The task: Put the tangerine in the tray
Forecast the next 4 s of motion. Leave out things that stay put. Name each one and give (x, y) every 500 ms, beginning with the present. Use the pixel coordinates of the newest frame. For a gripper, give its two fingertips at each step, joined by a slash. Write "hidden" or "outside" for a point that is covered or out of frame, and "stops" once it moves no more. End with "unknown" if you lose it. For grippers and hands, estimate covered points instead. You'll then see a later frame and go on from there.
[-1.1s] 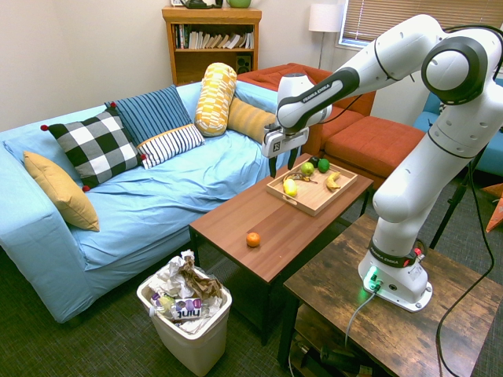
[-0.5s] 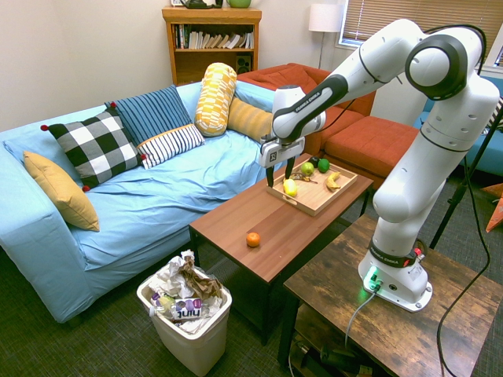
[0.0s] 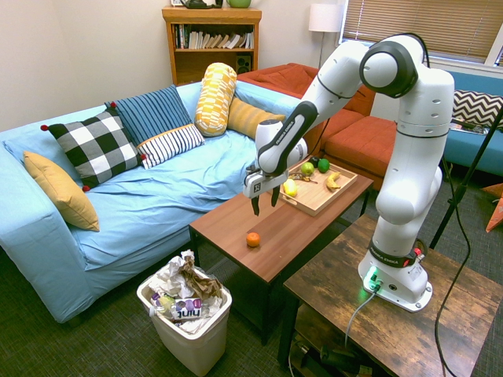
orange tangerine: (253, 240) (253, 240) (253, 240) (253, 239) (258, 226) (274, 187) (296, 178) (311, 183) (314, 190)
robot gripper: (257, 215)/(273, 207) (251, 230)/(268, 221) (246, 244)/(262, 235) (247, 245)/(260, 237) (254, 229)/(263, 223) (269, 190)/(279, 185) (291, 180)/(301, 178) (307, 184)/(317, 183) (309, 191)/(320, 189)

